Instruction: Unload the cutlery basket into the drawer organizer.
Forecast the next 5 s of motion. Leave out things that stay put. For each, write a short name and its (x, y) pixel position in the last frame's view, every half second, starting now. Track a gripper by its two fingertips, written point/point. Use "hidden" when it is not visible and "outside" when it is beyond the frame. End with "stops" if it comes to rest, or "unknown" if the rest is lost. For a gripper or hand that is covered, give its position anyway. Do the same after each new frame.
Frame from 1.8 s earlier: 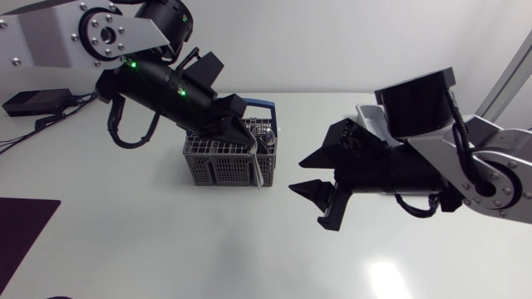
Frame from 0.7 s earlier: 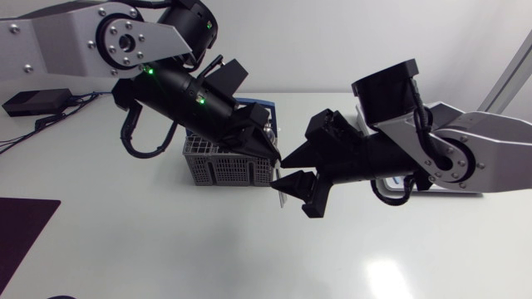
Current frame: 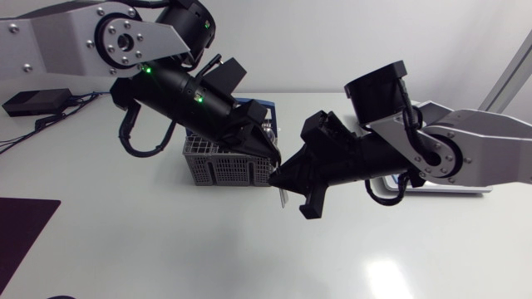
small metal spoon: (279, 180) (280, 180) (281, 183) (307, 181) (359, 168) (411, 159) (443, 158) (452, 163) (452, 170) (452, 177) (452, 179)
robot's left gripper: (275, 164)/(275, 164) (275, 163)/(275, 163) (270, 149)/(284, 147) (257, 136)/(281, 130) (244, 140)/(273, 139) (242, 142)/(273, 144) (237, 143)/(268, 146) (233, 146)/(264, 151) (229, 147)/(262, 152) (223, 153)/(258, 159) (224, 156)/(259, 162)
robot's right gripper: (268, 184)/(270, 179) (270, 182)/(271, 180) (271, 188)/(272, 187) (295, 192)/(296, 190) (350, 172)/(350, 170) (406, 164)/(407, 163) (436, 164)/(437, 162) (448, 166)/(449, 165) (452, 178)/(454, 172) (455, 174)/(462, 159) (415, 171)/(426, 154)

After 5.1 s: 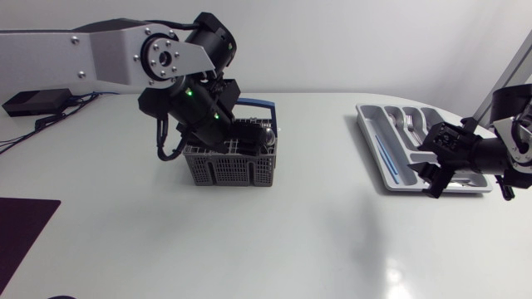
robot's left gripper: (224, 157)/(259, 164) (233, 147)/(256, 171) (242, 137)/(255, 168) (254, 136)/(254, 172) (261, 132)/(255, 165) (262, 137)/(258, 149) (262, 141)/(259, 150) (260, 147)/(256, 155) (258, 146)/(254, 154) (257, 144)/(253, 152) (260, 137)/(256, 145)
robot's right gripper: (406, 169)/(417, 151) (365, 178)/(376, 159) (349, 183)/(359, 163) (333, 186)/(342, 165) (315, 195)/(323, 174) (309, 195)/(316, 174) (303, 196)/(311, 175) (290, 184)/(299, 165) stops

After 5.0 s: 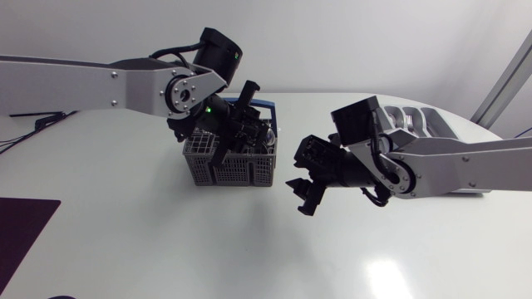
robot's left gripper: (260, 137)/(256, 145) (262, 138)/(257, 146) (263, 142)/(257, 150) (264, 148)/(259, 155) (260, 145)/(254, 152) (261, 146)/(256, 153) (265, 149)/(260, 156) (265, 147)/(260, 154) (265, 146)/(260, 154) (266, 142)/(261, 150) (265, 134)/(260, 142)

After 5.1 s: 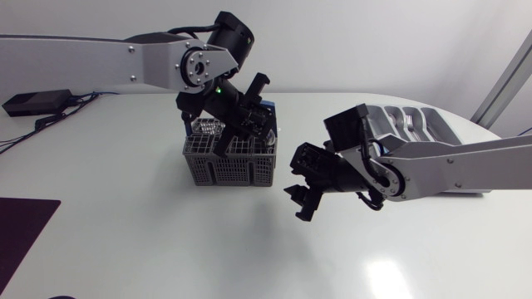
small metal spoon: (259, 145) (259, 140) (258, 136) (257, 131) (262, 127) (278, 131) (298, 143) (313, 156) (320, 164) (323, 166) (325, 168)
robot's left gripper: (265, 133)/(260, 141) (264, 129)/(259, 138) (262, 122)/(257, 131) (258, 115)/(253, 125) (253, 106)/(250, 116) (271, 103)/(271, 114) (288, 129)/(289, 130) (296, 144)/(297, 144) (300, 154)/(300, 155) (301, 152)/(301, 153) (306, 158)/(306, 159)
robot's right gripper: (285, 193)/(294, 174) (285, 193)/(294, 174) (285, 193)/(294, 174) (285, 193)/(294, 174) (289, 186)/(298, 167) (300, 182)/(311, 162) (310, 174)/(323, 154) (314, 167)/(329, 148) (312, 165)/(328, 145) (314, 175)/(330, 154) (313, 178)/(327, 160)

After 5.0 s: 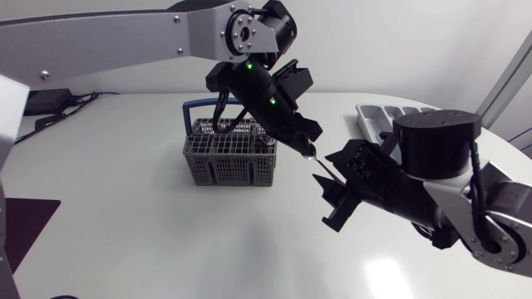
small metal spoon: (325, 168) (322, 177) (323, 179) (323, 179) (322, 180) (327, 185) (353, 187) (390, 186) (428, 181) (446, 180) (449, 181)
robot's left gripper: (306, 158)/(306, 159) (303, 168)/(304, 168) (303, 168)/(304, 169) (304, 168)/(304, 168) (304, 166)/(304, 166) (305, 145)/(306, 145) (282, 114)/(282, 114) (258, 98)/(275, 117) (253, 113)/(254, 144) (254, 123)/(247, 157) (254, 116)/(245, 152)
robot's right gripper: (313, 178)/(327, 160) (311, 181)/(322, 166) (312, 177)/(318, 168) (314, 175)/(316, 172) (315, 178)/(315, 177) (316, 190)/(316, 189) (341, 188)/(341, 188) (387, 188)/(387, 188) (428, 181)/(428, 180) (442, 181)/(442, 181) (438, 185)/(438, 175)

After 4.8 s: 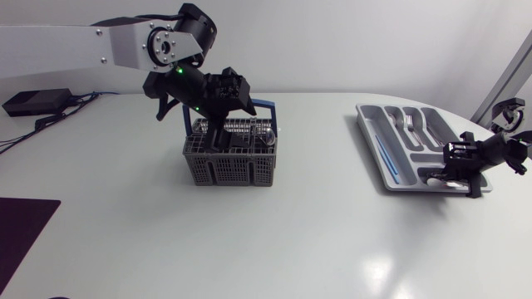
robot's left gripper: (255, 118)/(247, 153) (258, 120)/(247, 155) (261, 119)/(249, 153) (265, 122)/(252, 156) (265, 127)/(252, 160) (264, 128)/(251, 161) (257, 124)/(244, 156) (259, 122)/(247, 154) (264, 124)/(251, 156) stops
robot's right gripper: (442, 183)/(442, 176) (422, 185)/(423, 171) (382, 186)/(384, 170) (354, 179)/(359, 163) (339, 180)/(344, 163) (335, 185)/(340, 168) stops

